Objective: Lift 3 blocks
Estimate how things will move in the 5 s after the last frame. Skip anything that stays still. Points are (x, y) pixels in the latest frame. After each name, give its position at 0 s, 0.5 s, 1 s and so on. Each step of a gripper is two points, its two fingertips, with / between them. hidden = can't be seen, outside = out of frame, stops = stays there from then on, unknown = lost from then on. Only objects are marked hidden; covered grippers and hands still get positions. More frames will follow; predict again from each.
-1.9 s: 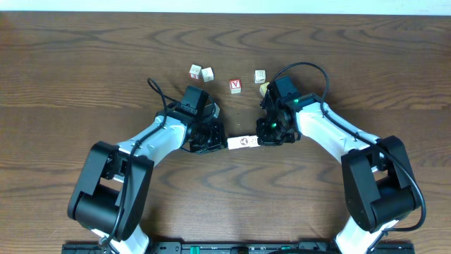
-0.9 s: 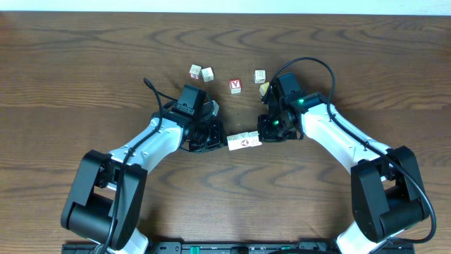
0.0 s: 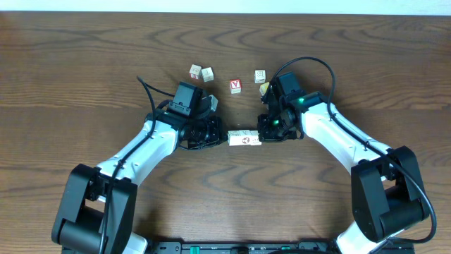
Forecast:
white wooden block: (256, 138) (255, 136) (255, 134) (256, 131) (256, 127) stops
robot's right gripper: (259, 136)/(259, 136) (259, 135)/(259, 135) (258, 133)/(258, 133) (259, 126)/(259, 126) (260, 123)/(260, 123) stops

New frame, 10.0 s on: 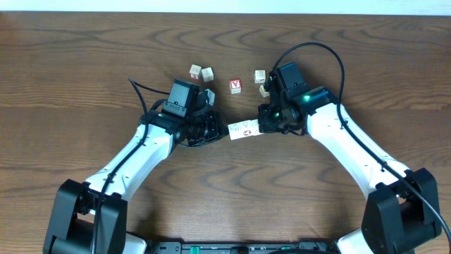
white wooden block: (234, 131) (233, 132) (233, 133) (233, 134) (234, 135) (234, 138) (234, 140) (236, 141) (235, 145) stops
white block with ball picture: (246, 129) (245, 130) (244, 131) (245, 133) (245, 133) (245, 136) (245, 138) (247, 140) (245, 143) stops
white wooden block: (257, 127) (256, 128) (255, 128) (256, 131) (256, 131) (256, 134) (256, 137) (258, 139) (255, 139) (256, 143) (256, 146)
robot's left gripper: (227, 132)/(228, 132) (227, 132)/(228, 132) (226, 135)/(227, 134) (227, 135)/(227, 134) (227, 136)/(228, 136) (228, 141)/(229, 141) (228, 141)/(229, 140) (229, 141)/(230, 141) (229, 147)/(230, 146) stops
robot's right gripper: (262, 124)/(262, 124) (261, 122)/(261, 122) (260, 124)/(260, 124) (260, 128)/(260, 128) (261, 128)/(261, 128) (259, 127)/(259, 127) (261, 133)/(261, 133) (262, 135)/(262, 135) (259, 135)/(259, 135) (260, 138)/(260, 138) (261, 144)/(261, 144)

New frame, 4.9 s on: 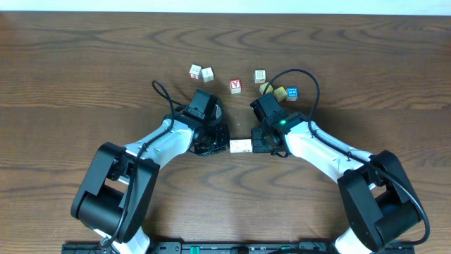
robot's left gripper: (229, 146)/(229, 146) (228, 147)/(229, 146) (226, 147)/(227, 147) (221, 145)/(222, 144) (200, 141)/(207, 140) (139, 147)/(165, 135) (135, 148)/(161, 136) stops
robot's right gripper: (261, 144)/(261, 144) (261, 144)/(261, 144) (261, 148)/(261, 148) (260, 153)/(260, 153) (277, 146)/(278, 146) (282, 167)/(321, 163) (301, 191)/(340, 182) (305, 190)/(344, 178) (318, 148)/(359, 132) (314, 149)/(355, 136) (315, 147)/(355, 137)

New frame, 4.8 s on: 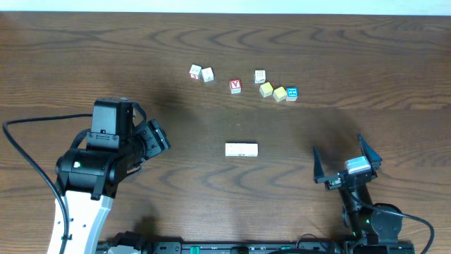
robot's left gripper: (135, 148)/(161, 135) (135, 148)/(161, 135) (135, 148)/(161, 135) (135, 148)/(161, 135) (132, 146)/(161, 143) (132, 149)/(163, 158) (124, 140)/(155, 145) (121, 143)/(151, 144) (115, 147)/(143, 144) stops

